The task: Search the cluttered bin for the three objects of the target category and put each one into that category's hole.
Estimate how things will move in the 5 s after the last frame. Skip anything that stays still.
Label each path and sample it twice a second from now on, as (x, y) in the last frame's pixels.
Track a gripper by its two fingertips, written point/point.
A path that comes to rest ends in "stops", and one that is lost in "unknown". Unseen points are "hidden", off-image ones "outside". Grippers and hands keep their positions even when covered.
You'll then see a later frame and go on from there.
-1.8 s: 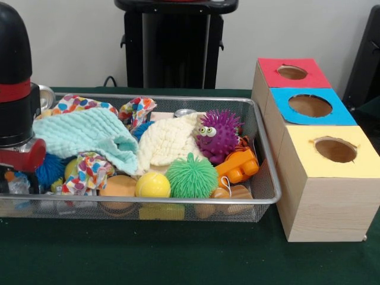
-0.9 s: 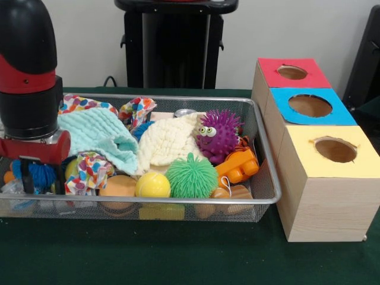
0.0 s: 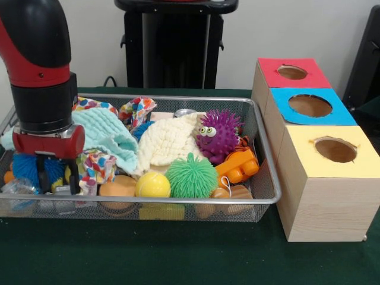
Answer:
polka-dot cloth: (96, 170) (98, 168) (98, 163) (94, 158) (85, 165) (83, 172) stops
gripper: (68, 193)/(45, 191) (74, 191)/(52, 190) (75, 184)/(53, 182) (62, 168)/(41, 165) (51, 162)/(31, 159) (57, 165)/(38, 162) (61, 168)/(42, 165) (59, 164)/(39, 161) (65, 154)/(44, 152) (61, 155)/(41, 153) (65, 159)/(45, 157)

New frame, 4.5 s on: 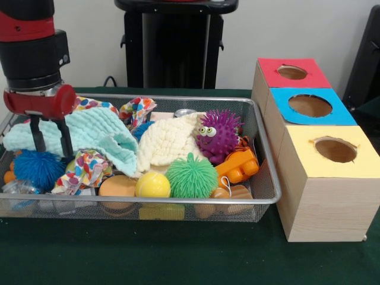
gripper: (61, 155)/(41, 153) (65, 159)/(45, 157) (70, 154)/(50, 152) (56, 152)/(36, 150) (33, 155)/(12, 152) (17, 167)/outside (21, 183)/(1, 179) (29, 184)/(7, 181) (31, 186)/(9, 182) (32, 187)/(10, 183) (33, 188)/(13, 185)

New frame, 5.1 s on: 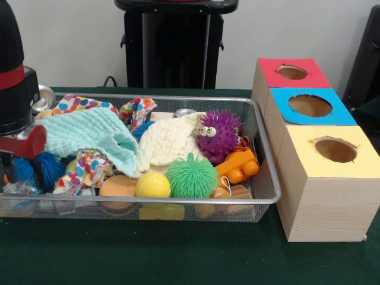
crushed clear plastic bottle: (20, 195) (16, 194) (11, 192) (6, 192) (4, 191) (4, 191) (7, 188) (9, 184) stops
gripper: (33, 188)/(12, 184) (24, 196)/(2, 192) (17, 199)/outside (15, 200)/outside (17, 209)/(17, 209) (21, 213)/(21, 213) (26, 211)/(5, 206) (26, 203)/(4, 198) (24, 185)/(1, 180) (20, 180)/outside (29, 181)/(8, 175)

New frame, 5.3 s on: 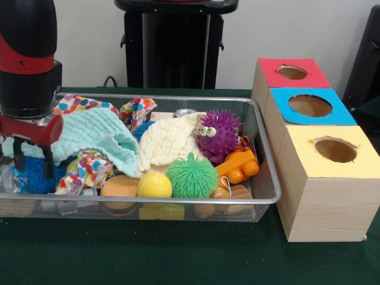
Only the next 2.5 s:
mint green cloth: (78, 138) (78, 135) (80, 134) (83, 133) (86, 132) (92, 131)
crushed clear plastic bottle: (9, 182) (11, 184) (10, 192) stops
gripper: (39, 178)/(18, 172) (44, 165)/(25, 160) (48, 149)/(30, 144) (56, 143)/(39, 138) (64, 139)/(48, 134) (78, 134)/(61, 130)

